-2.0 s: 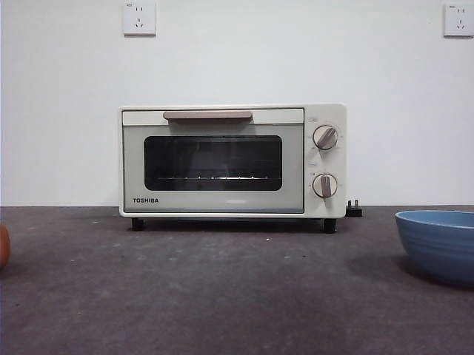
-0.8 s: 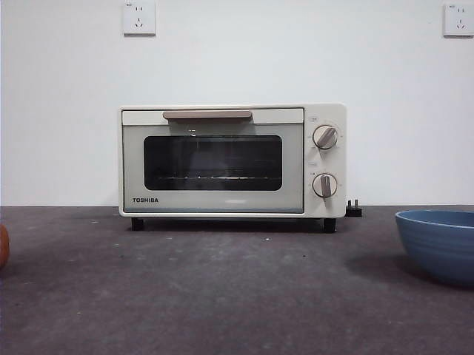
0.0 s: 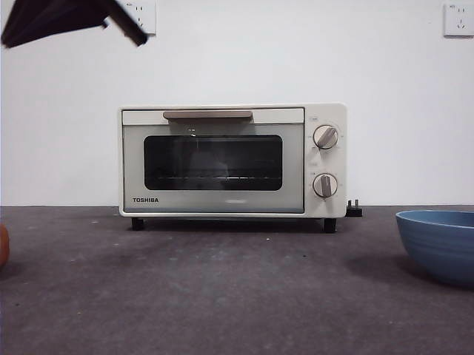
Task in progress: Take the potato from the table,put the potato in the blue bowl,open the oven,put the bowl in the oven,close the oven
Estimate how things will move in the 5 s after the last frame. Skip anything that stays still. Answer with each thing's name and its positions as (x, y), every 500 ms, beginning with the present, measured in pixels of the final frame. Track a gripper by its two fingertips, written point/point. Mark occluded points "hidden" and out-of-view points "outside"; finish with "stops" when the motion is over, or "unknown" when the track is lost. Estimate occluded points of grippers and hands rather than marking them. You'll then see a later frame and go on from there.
brown potato: (2, 246) (2, 246) (2, 246) (2, 246) (5, 237) (50, 134) (168, 72) (340, 19) (454, 108) (456, 192) (455, 216)
left gripper: (0, 18)/(4, 44) (0, 113)/(5, 132) (0, 194)/(19, 209) (0, 234)/(4, 238) (1, 235)/(10, 237) (19, 131)/(82, 131) (123, 78)/(173, 72) outside outside outside outside
right gripper: outside outside outside outside outside outside outside outside (452, 95)/(473, 99) (450, 186)/(472, 186) (439, 210)/(471, 208)

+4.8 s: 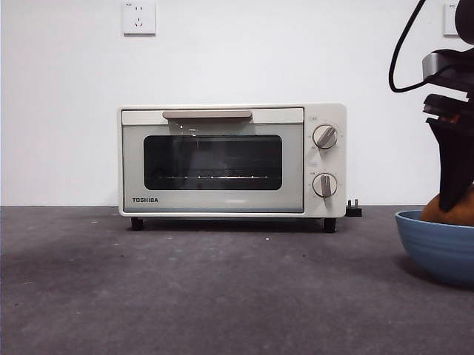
brown potato: (453, 210) (459, 225) stops
left gripper: outside outside (120, 18)/(118, 16) (158, 42)/(157, 39) (185, 77)/(184, 74) (184, 105)/(182, 103) (188, 112)/(186, 110) (196, 112)/(193, 111) (195, 115)/(193, 113) (200, 116)/(198, 115) (182, 121)/(180, 120)
right gripper: (444, 211)/(470, 209) (430, 208)/(473, 207) (425, 106)/(473, 110) outside outside outside outside outside outside outside outside

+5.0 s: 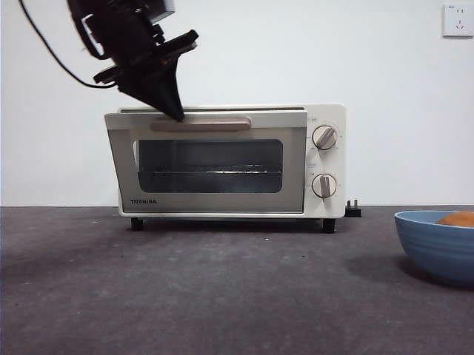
blue bowl: (446, 246) (446, 246) (446, 246) (446, 246) (446, 246) (446, 246) (446, 246) (446, 246) (446, 246) (349, 155) (246, 143)
oven door with glass window: (208, 162) (205, 169) (201, 191) (199, 212) (199, 220) stops
left gripper: (181, 121)/(179, 120) (170, 141)/(168, 139) (158, 190)/(156, 188) (157, 211)/(155, 209) (116, 125)/(118, 122) (62, 32)/(68, 28) (37, 28)/(46, 23) (33, 29)/(43, 24) (32, 28)/(42, 22) outside outside
right gripper: outside outside outside outside outside outside outside outside outside (392, 150)/(395, 156) (287, 147)/(289, 152)

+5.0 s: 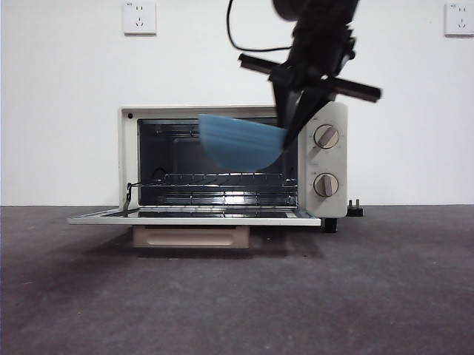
blue bowl: (242, 143) (242, 148) (240, 155) (233, 161) (230, 162) (229, 162) (229, 162) (229, 162) (229, 162) (229, 162) (231, 158)
oven door with glass window: (199, 220) (199, 220) (199, 220) (199, 220) (199, 220) (199, 220) (199, 220) (199, 220) (199, 220) (199, 219) (202, 206)
left gripper: outside outside outside outside outside outside (33, 72)/(39, 67) (47, 165)/(52, 161) (49, 237)/(53, 233) (62, 240)/(66, 236) (83, 228)/(86, 223)
right gripper: (282, 146)/(284, 152) (269, 151)/(273, 155) (263, 159)/(266, 163) (251, 149)/(265, 165) (252, 117)/(268, 129) (259, 44)/(274, 49) outside outside outside outside outside

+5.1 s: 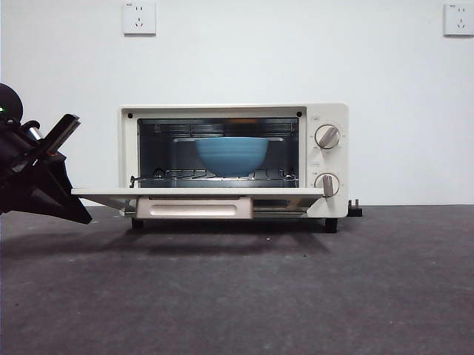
oven door with glass window: (203, 201) (209, 172) (212, 161) stops
left gripper: (87, 223)/(91, 219) (115, 156)/(117, 153) (131, 107)/(132, 105) (119, 70)/(120, 68) outside outside outside outside outside outside outside

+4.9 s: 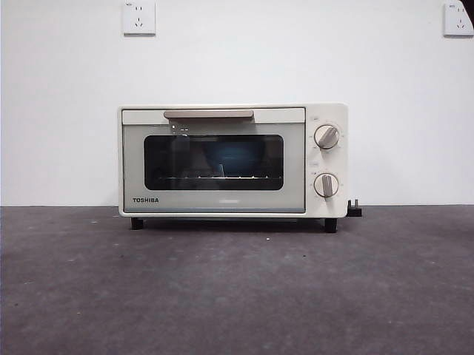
right gripper: outside (466, 58)/(473, 56) (426, 43)/(436, 42) (406, 29)/(416, 28) outside outside outside outside outside outside outside

